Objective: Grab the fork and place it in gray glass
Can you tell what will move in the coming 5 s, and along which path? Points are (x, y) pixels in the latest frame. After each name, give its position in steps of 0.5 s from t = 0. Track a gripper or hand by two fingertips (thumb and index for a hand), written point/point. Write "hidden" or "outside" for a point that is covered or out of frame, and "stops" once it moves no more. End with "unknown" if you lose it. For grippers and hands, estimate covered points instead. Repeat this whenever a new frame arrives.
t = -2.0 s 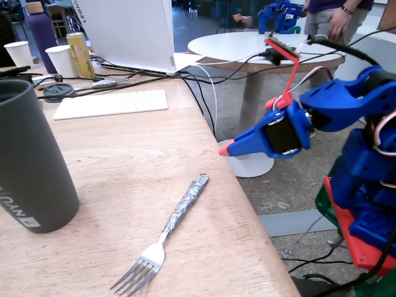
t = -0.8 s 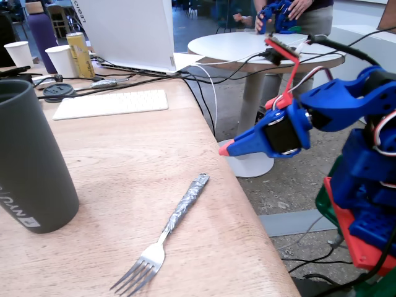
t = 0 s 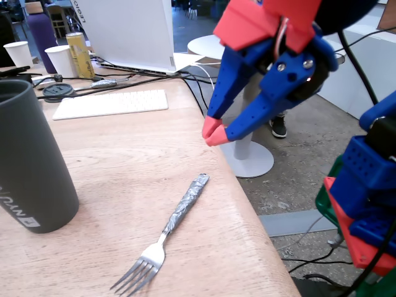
silver fork with taped handle: (164, 236) (164, 236) (164, 236) (164, 236) (164, 236) (164, 236) (164, 236) (161, 235) (159, 234) (158, 233) (147, 183)
human hand on the left: outside (251, 7)/(246, 11) outside outside outside outside (245, 26)/(241, 32) (246, 28)/(241, 34) (246, 29)/(242, 35) (247, 28)/(243, 35) outside
gripper: (208, 140)/(208, 140) (185, 176)/(185, 176) (151, 183)/(151, 183) (163, 222)/(164, 223) (164, 218)/(212, 246) (177, 196)/(213, 222) (154, 215)/(190, 240) (151, 231)/(191, 257) (159, 236)/(199, 260) (167, 240)/(170, 241) (168, 205)/(170, 206)

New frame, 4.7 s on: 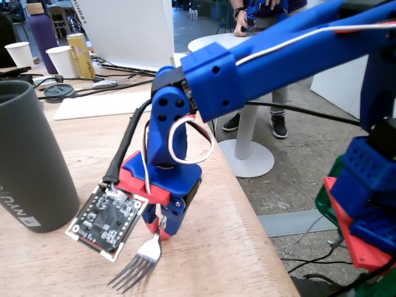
silver fork with taped handle: (158, 233) (139, 149) (121, 65) (74, 22) hidden hidden hidden hidden hidden hidden hidden
human hand on the left: (247, 27)/(244, 35) outside outside outside outside outside outside outside outside outside (266, 10)/(262, 19)
human hand on the right: (267, 4)/(272, 9) outside outside outside outside outside outside outside outside outside (290, 5)/(289, 14)
gripper: (167, 240)/(170, 241) (156, 163)/(159, 165) (126, 78)/(128, 81) outside outside outside outside outside (45, 17)/(21, 36) (128, 16)/(118, 11) (192, 141)/(192, 141)

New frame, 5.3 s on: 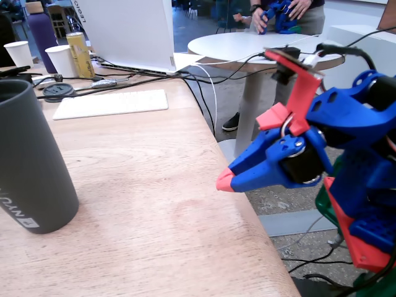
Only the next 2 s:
human hand on the left: (267, 19)/(264, 28) (258, 22)/(254, 27) (321, 31)/(313, 35) outside outside
human hand on the right: (291, 4)/(289, 15) (306, 4)/(304, 12) (390, 26)/(394, 33) (379, 42)/(370, 56) (393, 61)/(383, 71)

